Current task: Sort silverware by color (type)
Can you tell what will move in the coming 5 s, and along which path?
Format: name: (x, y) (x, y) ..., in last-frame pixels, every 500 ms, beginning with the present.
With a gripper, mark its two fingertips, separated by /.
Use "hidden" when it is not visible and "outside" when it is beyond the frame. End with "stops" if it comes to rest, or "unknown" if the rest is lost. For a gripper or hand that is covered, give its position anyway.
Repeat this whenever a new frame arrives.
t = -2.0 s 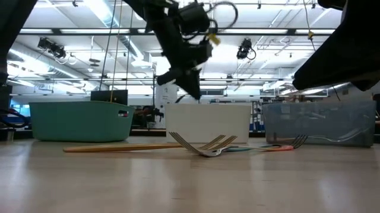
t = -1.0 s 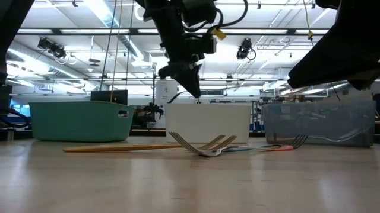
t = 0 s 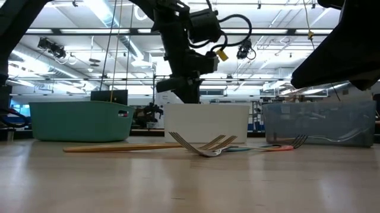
gold fork: (148, 144) (148, 144) (148, 144) (148, 144) (148, 144) (145, 144) (142, 144) (144, 143) (127, 129) (121, 115) (118, 102)
robot's left gripper: (196, 110)/(195, 111) (204, 97)/(199, 102) (201, 89)/(197, 90) (174, 115)/(167, 117) (158, 136)/(149, 140) (170, 141)/(166, 142) (163, 148)/(162, 150) (155, 154)/(154, 154) (139, 136)/(139, 136) (128, 99)/(127, 100) (122, 75)/(121, 76)
robot's right gripper: (294, 80)/(293, 85) (294, 79)/(294, 85) (316, 66)/(313, 69) (302, 67)/(300, 70) (292, 78)/(290, 79) (281, 68)/(280, 68) (276, 71)/(275, 72) (270, 75)/(270, 76) (274, 92)/(272, 91) stops

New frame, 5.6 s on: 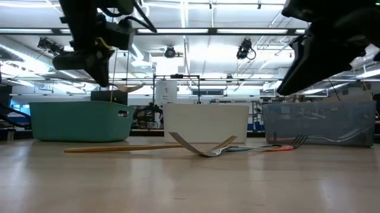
gold fork: (116, 86) (102, 78) (136, 53) (162, 22) (185, 7) (195, 2) (199, 14) (202, 26) (202, 32) (201, 37) (200, 42)
robot's left gripper: (106, 85)/(106, 86) (113, 77)/(113, 77) (147, 48)/(147, 48) (171, 10)/(171, 9) outside outside outside (187, 13)/(192, 13) (193, 41)/(189, 54) (209, 39)/(203, 54) (212, 43)/(208, 53)
robot's right gripper: (282, 95)/(279, 93) (265, 88)/(264, 87) (212, 60)/(213, 60) (185, 22)/(192, 29) (185, 17)/(192, 21) (188, 23)/(191, 24) (194, 38)/(194, 38) (205, 55)/(206, 55) (211, 65)/(212, 68) (217, 56)/(218, 59) (215, 51)/(216, 55)

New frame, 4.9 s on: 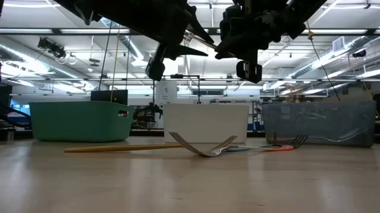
gold fork: (201, 40) (196, 47) (191, 53) (178, 65) (156, 75) (133, 76) (111, 90) (95, 92) (80, 90) (72, 90) (73, 96)
robot's left gripper: (212, 42)/(207, 54) (211, 47)/(210, 49) (206, 50)/(206, 52) (186, 66)/(185, 68) (164, 75)/(163, 77) (142, 72)/(141, 74) (121, 92)/(120, 93) (108, 98)/(107, 99) (102, 90)/(102, 91) (94, 93)/(93, 94) (89, 100)/(89, 101)
robot's right gripper: (215, 51)/(216, 55) (214, 49)/(215, 54) (214, 38)/(215, 59) (223, 39)/(224, 61) (233, 44)/(233, 63) (236, 50)/(237, 66) (235, 51)/(238, 67) (242, 48)/(245, 65) (250, 91)/(252, 102) (258, 76)/(258, 86) (270, 102)/(268, 106)

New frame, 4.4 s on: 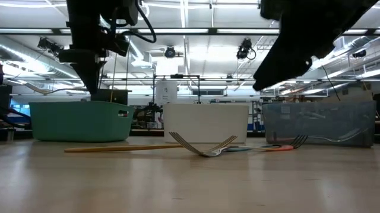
gold fork: (71, 89) (73, 94) (73, 101) hidden hidden hidden hidden hidden hidden hidden hidden
gold fork: (151, 147) (151, 147) (151, 147) (151, 147) (151, 147) (151, 147) (151, 147) (151, 147) (150, 147) (146, 146) (153, 123)
robot's left gripper: (95, 92)/(94, 93) (91, 98)/(90, 98) (88, 108)/(87, 109) (92, 114)/(92, 115) (104, 103)/(104, 106) (152, 79)/(153, 80) (153, 106)/(154, 105) (156, 130)/(158, 130) (160, 148)/(162, 151) (149, 162)/(149, 163) (158, 128)/(158, 129)
robot's right gripper: (254, 81)/(255, 90) (269, 95)/(267, 101) (269, 101)/(267, 105) (265, 97)/(264, 101) (266, 93)/(265, 98) (275, 110)/(272, 110) (279, 113)/(274, 111) (277, 111)/(273, 110) (278, 110)/(274, 110) (278, 114)/(274, 113) (277, 106)/(274, 106)

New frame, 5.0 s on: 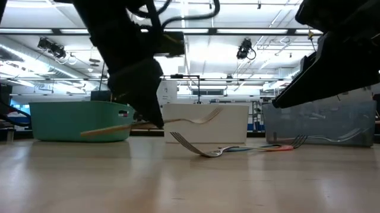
gold fork: (153, 123) (166, 120) (177, 122) (191, 94) (205, 42) (207, 12) (205, 3) (206, 8) (207, 23) (207, 37) (202, 35)
robot's left gripper: (158, 128)/(158, 129) (172, 120)/(173, 121) (178, 123)/(178, 124) (187, 106)/(187, 107) (212, 35)/(213, 35) outside outside outside (208, 22)/(214, 21) (200, 33)/(201, 44) (205, 33)/(202, 48)
robot's right gripper: (277, 106)/(274, 106) (278, 111)/(271, 111) (293, 92)/(280, 99) (299, 71)/(285, 82) (243, 56)/(246, 61) (209, 30)/(214, 36) (196, 20)/(201, 27) (198, 31)/(199, 31) (210, 64)/(211, 64) (214, 70)/(214, 71) (210, 58)/(210, 61)

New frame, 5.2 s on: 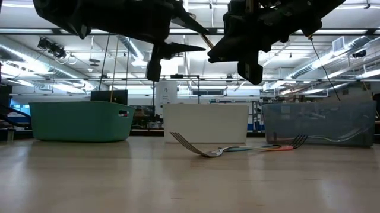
gold fork: (201, 34) (196, 39) (183, 46) (169, 64) (159, 70) (137, 81) (110, 87) (79, 91) (71, 92) hidden hidden
robot's left gripper: (208, 34)/(204, 49) (208, 42)/(207, 46) (206, 47)/(206, 50) (187, 63)/(186, 65) (175, 69)/(174, 71) (150, 76)/(150, 78) (130, 84)/(129, 85) (96, 95)/(95, 95) (90, 97)/(89, 97) (86, 109)/(86, 110) (101, 109)/(99, 110)
robot's right gripper: (209, 56)/(209, 58) (208, 55)/(209, 58) (205, 45)/(208, 63) (223, 42)/(226, 63) (248, 68)/(251, 81) (256, 78)/(259, 91) (257, 82)/(260, 94) (257, 87)/(260, 98) (253, 80)/(256, 96) (249, 72)/(251, 89) (256, 69)/(256, 87)

